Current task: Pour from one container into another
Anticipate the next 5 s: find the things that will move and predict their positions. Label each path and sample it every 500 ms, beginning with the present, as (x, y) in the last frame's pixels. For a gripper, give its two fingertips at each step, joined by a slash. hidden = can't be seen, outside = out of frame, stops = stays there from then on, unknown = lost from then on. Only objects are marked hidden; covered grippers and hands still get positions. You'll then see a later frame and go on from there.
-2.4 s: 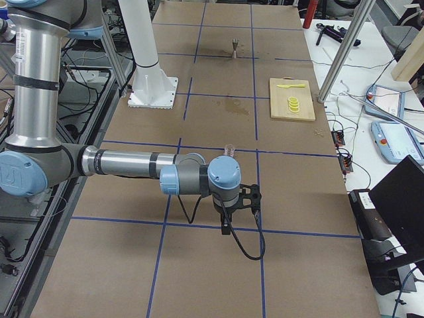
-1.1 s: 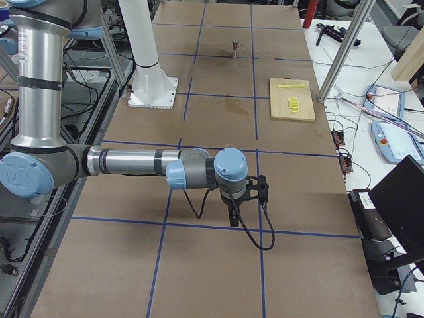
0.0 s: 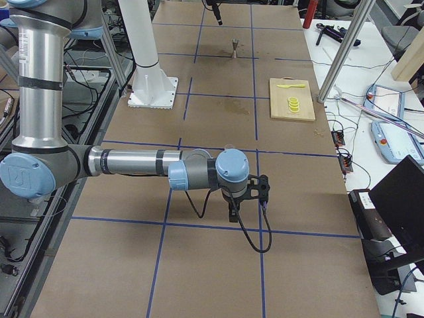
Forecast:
robot's left gripper: (218, 21)/(220, 27) (207, 37)/(210, 43) (215, 43)/(218, 49) (222, 47)/(223, 51) (223, 46)/(223, 50) (223, 46)/(223, 51) (224, 47)/(223, 54) (225, 48)/(225, 55) (227, 46)/(227, 53) (228, 46)/(228, 53) (231, 50)/(232, 57)
robot's right gripper: (236, 192)/(235, 216) (237, 190)/(236, 214) (238, 178)/(238, 201) (238, 167)/(238, 189) (238, 166)/(238, 188) (238, 164)/(238, 186) (229, 143)/(228, 163) (226, 139)/(224, 156) (223, 135)/(221, 152) (220, 135)/(219, 151) (219, 136)/(219, 151)

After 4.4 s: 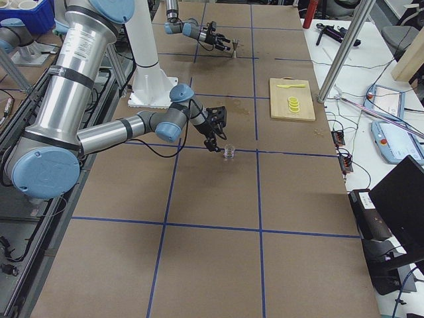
metal jigger: (235, 48) (235, 48) (235, 48) (235, 48) (235, 48) (236, 47) (237, 44) (238, 42) stops
robot's left gripper: (228, 46)/(228, 53) (231, 50)/(231, 57) (234, 49)/(235, 56) (235, 50)/(236, 56) (236, 51)/(236, 56) (236, 51)/(236, 56) (237, 52)/(237, 54) (239, 46)/(239, 48) stops
robot's right gripper: (220, 135)/(219, 151) (219, 136)/(219, 151) (219, 134)/(219, 150) (217, 134)/(217, 149) (217, 134)/(217, 149) (217, 134)/(217, 149) (216, 133)/(216, 148) (216, 137)/(216, 150) (216, 138)/(216, 151) (222, 139)/(222, 152) (225, 144)/(225, 156)

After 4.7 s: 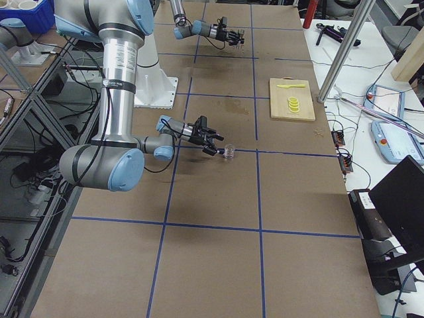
small clear glass cup: (229, 152) (229, 152) (229, 152) (229, 152) (229, 152) (229, 152) (229, 152) (232, 149) (235, 143) (236, 128) (237, 115)
metal jigger: (240, 39) (239, 43) (239, 47) (239, 49) (239, 51) (238, 52) (238, 52) (238, 53) (237, 54) (230, 60) (225, 65)
robot's left gripper: (241, 45)/(241, 47) (241, 48)/(241, 50) (241, 53)/(241, 54) (242, 54)/(241, 56) (241, 58)/(240, 60) (240, 59)/(240, 60) (240, 59)/(240, 60) (240, 59)/(239, 60) (240, 59)/(239, 61) (237, 63)/(236, 65) (225, 74)/(223, 76)
robot's right gripper: (224, 142)/(225, 154) (225, 145)/(226, 157) (227, 146)/(227, 157) (227, 146)/(227, 158) (230, 145)/(230, 156) (231, 147)/(231, 158) (233, 148)/(233, 159) (235, 150)/(235, 157) (240, 144)/(241, 151) (242, 130)/(244, 136) (239, 114)/(243, 118)

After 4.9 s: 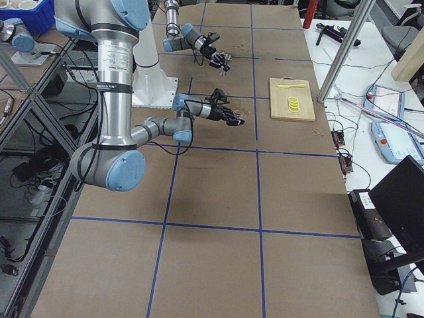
small clear glass cup: (237, 118) (235, 106) (232, 95) (232, 86) (233, 80) (234, 75) (235, 73) (235, 72) (235, 71) (236, 68) (237, 66)
metal jigger: (225, 64) (224, 69) (224, 73) (225, 75) (226, 77) stops
robot's left gripper: (228, 71)/(226, 73) (221, 79)/(219, 80) (223, 83)/(220, 84) (228, 86)/(225, 87) stops
robot's right gripper: (241, 119)/(244, 124) (235, 99)/(240, 102) (232, 92)/(238, 94) (233, 82)/(239, 83) (233, 76)/(240, 76) (233, 79)/(240, 78) (234, 76)/(240, 75) (234, 76)/(240, 75) (234, 75)/(241, 72) (235, 74)/(242, 69) (237, 72)/(243, 67)

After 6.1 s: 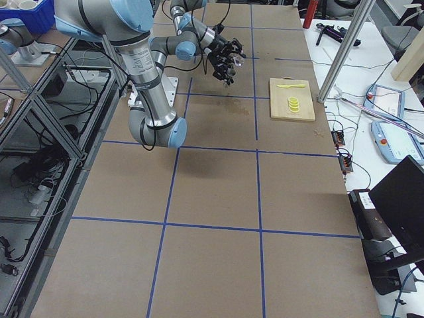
small clear glass cup: (238, 60) (238, 58) (237, 58) (238, 60) (238, 73) (238, 87) (238, 101) (238, 114) (238, 118) stops
metal jigger: (229, 77) (229, 76) (230, 74) (232, 72) (242, 59) (251, 45) (250, 38) (246, 35) (241, 37) (237, 41) (234, 43)
robot's left gripper: (231, 86)/(228, 87) (231, 85)/(228, 87) (232, 83)/(229, 85) (235, 80)/(232, 81) (246, 67)/(244, 69) (256, 51)/(255, 53) (252, 35)/(252, 37) (248, 36)/(248, 38) (240, 44)/(240, 45) (236, 47)/(236, 48) (236, 47)/(236, 49)
robot's right gripper: (239, 65)/(245, 59) (238, 64)/(244, 59) (238, 62)/(244, 58) (239, 63)/(244, 63) (239, 67)/(242, 71) (239, 88)/(241, 93) (243, 100)/(244, 106) (242, 114)/(243, 121) (242, 119)/(243, 126) (243, 120)/(243, 127) (243, 123)/(243, 130)

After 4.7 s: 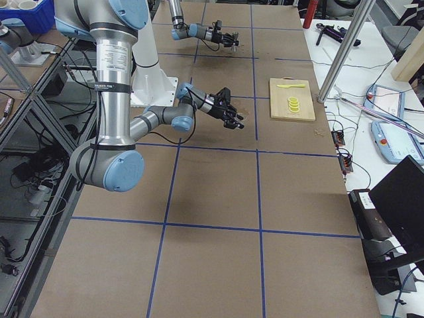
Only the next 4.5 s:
small clear glass cup: (238, 120) (238, 121) (238, 122) (238, 123) (237, 125) (235, 127) (232, 131) (229, 135) (226, 138) (225, 140)
robot's left gripper: (236, 47)/(236, 48) (236, 48)/(236, 49) (234, 50)/(234, 51) (233, 51)/(233, 53) (233, 51)/(233, 54) (232, 49)/(230, 56) (230, 46)/(228, 54) (228, 45)/(225, 53) (227, 46)/(224, 53) (225, 43)/(222, 50)
robot's right gripper: (243, 120)/(243, 127) (242, 124)/(243, 131) (243, 124)/(243, 131) (243, 124)/(243, 131) (242, 126)/(242, 132) (240, 127)/(241, 133) (237, 131)/(237, 137) (234, 136)/(234, 142) (231, 138)/(231, 145) (230, 140)/(229, 147)

